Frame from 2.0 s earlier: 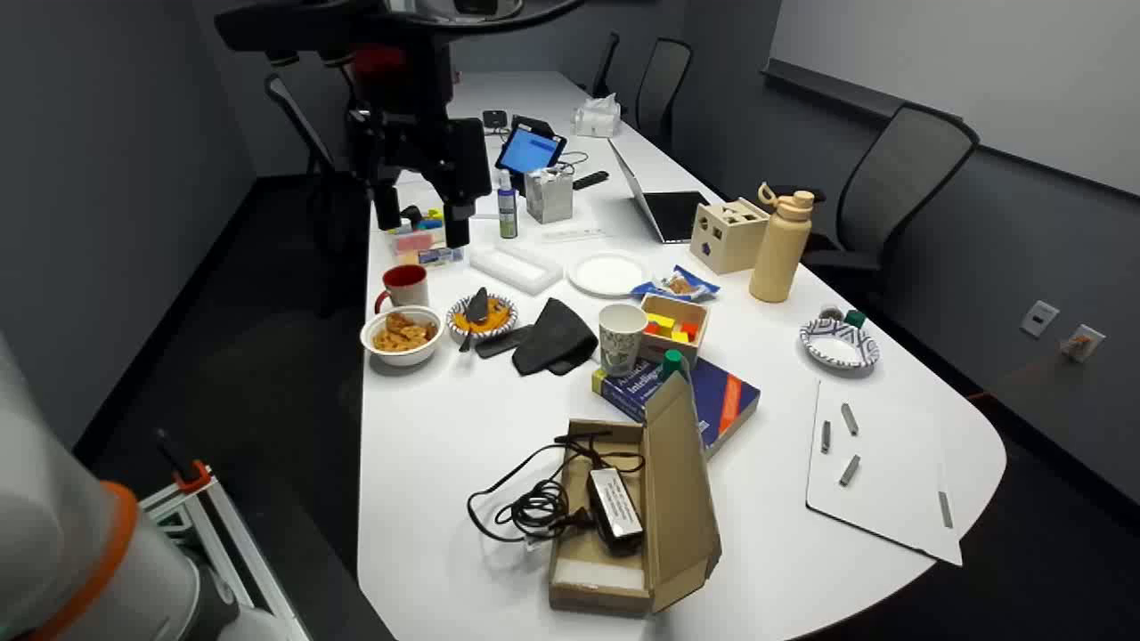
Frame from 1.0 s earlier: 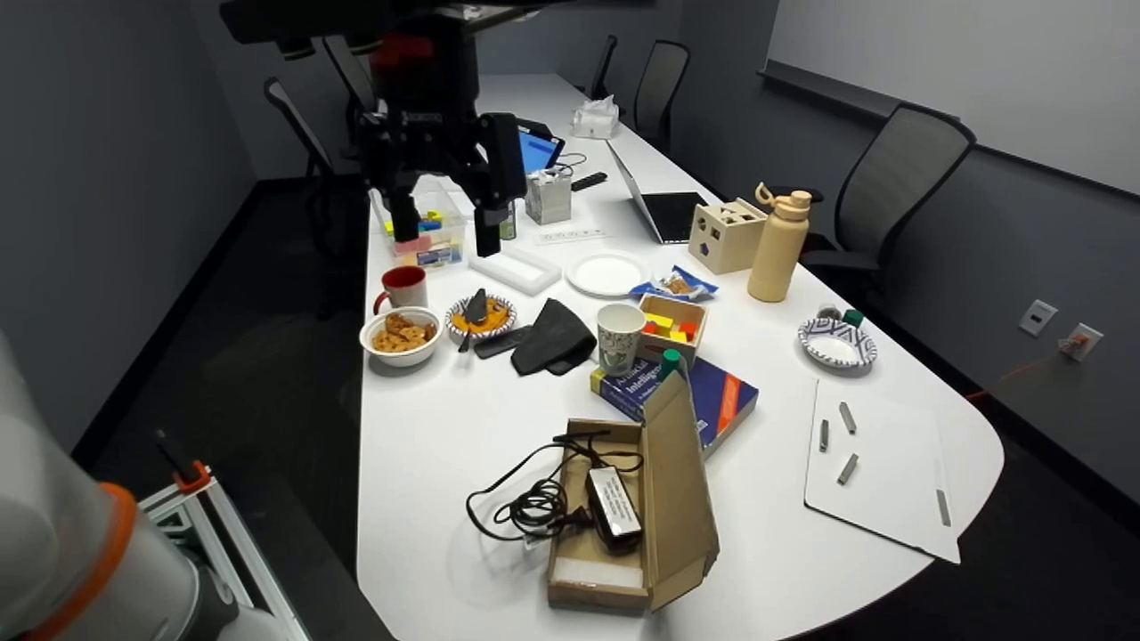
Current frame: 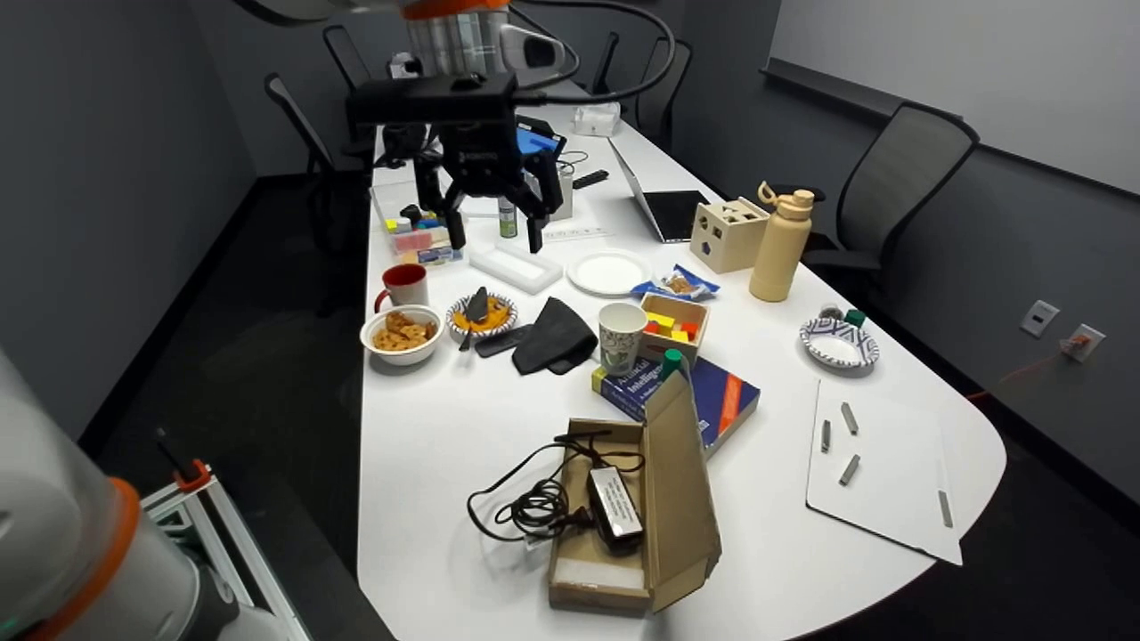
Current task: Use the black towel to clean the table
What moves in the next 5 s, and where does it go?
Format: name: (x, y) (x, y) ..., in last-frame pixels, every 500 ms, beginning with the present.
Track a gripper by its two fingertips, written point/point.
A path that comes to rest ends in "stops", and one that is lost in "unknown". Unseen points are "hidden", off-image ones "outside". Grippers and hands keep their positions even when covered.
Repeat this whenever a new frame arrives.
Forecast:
black towel: (554, 338) (554, 338) (554, 338) (554, 338) (554, 338) (554, 339) (554, 340) (552, 342) (551, 343) (536, 351) (512, 362)
gripper: (536, 252)/(465, 250) (561, 288)/(503, 288) (580, 306)/(528, 307) (577, 318)/(529, 320) (576, 317)/(529, 319) (579, 324)/(533, 327) (581, 332)/(539, 338) (574, 340)/(539, 348) (561, 341)/(549, 344) (546, 347)/(540, 348) (517, 359)/(510, 359)

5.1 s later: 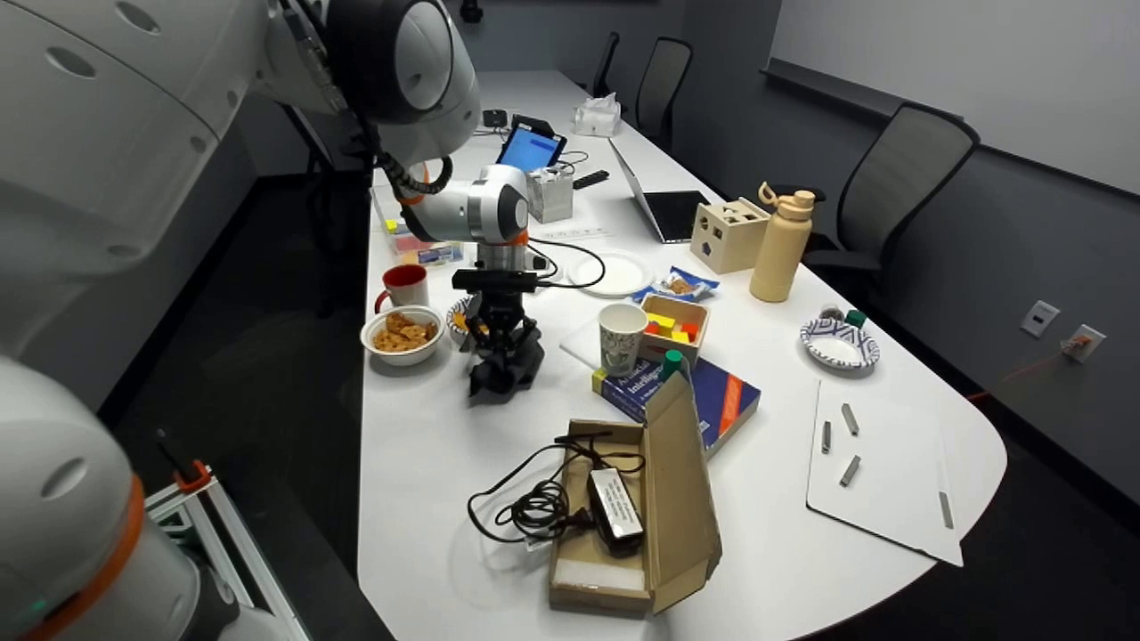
black towel: (506, 365) (484, 382) (453, 382) (421, 396) (413, 415) (416, 424) (438, 435) (467, 442) (480, 430) (465, 413) (431, 423)
gripper: (507, 368)/(500, 368) (484, 393)/(478, 392) (446, 390)/(440, 387) (409, 410)/(403, 406) (403, 425)/(398, 421) (404, 428)/(399, 424) (417, 449)/(412, 444) (458, 452)/(454, 447) (473, 440)/(469, 435) (457, 418)/(452, 414) (413, 433)/(409, 429)

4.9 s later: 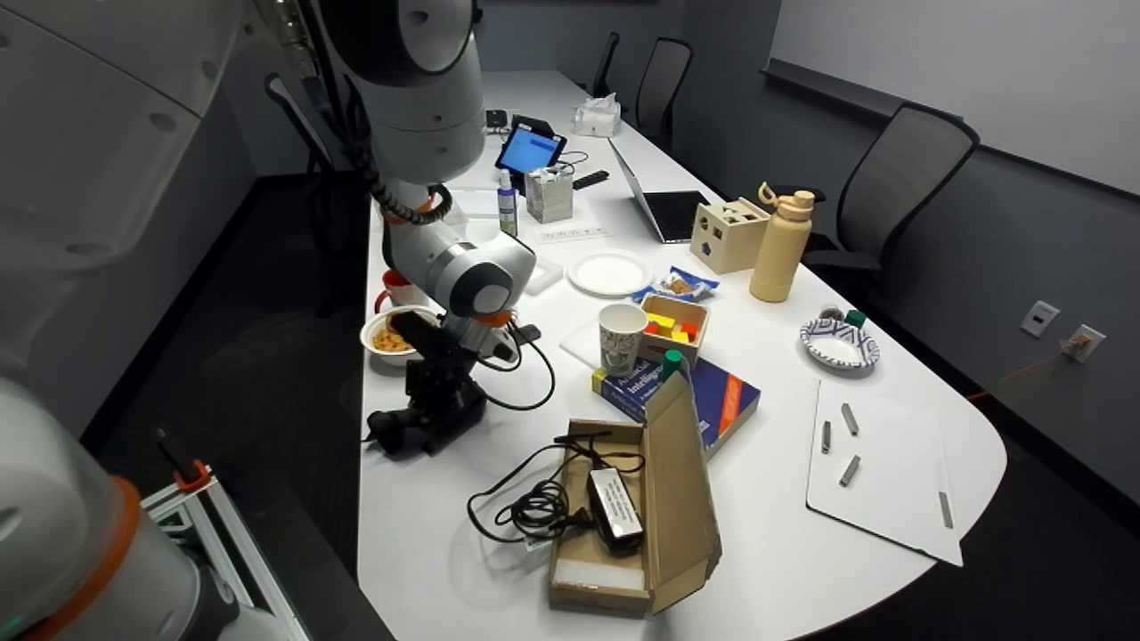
black towel: (426, 420) (465, 440) (504, 459) (512, 430) (485, 418) (440, 435) (456, 454) (495, 447) (504, 416) (492, 404) (482, 412)
gripper: (415, 429)/(411, 425) (427, 460)/(424, 455) (489, 466)/(486, 461) (510, 432)/(507, 427) (476, 422)/(473, 417) (422, 445)/(418, 440) (438, 471)/(434, 466) (484, 460)/(481, 454) (497, 421)/(493, 416) (469, 409)/(465, 405) (433, 431)/(429, 426)

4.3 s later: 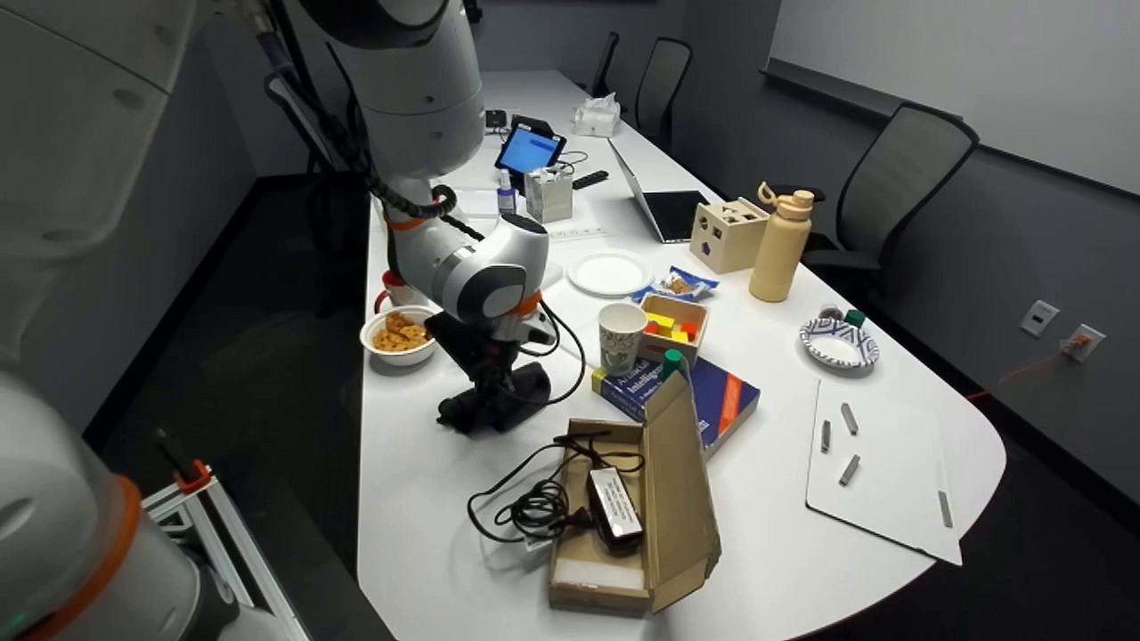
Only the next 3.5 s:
black towel: (495, 401) (486, 410) (476, 418) (497, 390) (537, 338) (572, 299) (574, 319) (568, 342)
gripper: (484, 411)/(481, 407) (436, 423)/(431, 418) (449, 436)/(445, 432) (479, 385)/(475, 382) (529, 331)/(525, 329) (567, 306)/(562, 304) (577, 301)/(570, 299) (587, 299)/(557, 293)

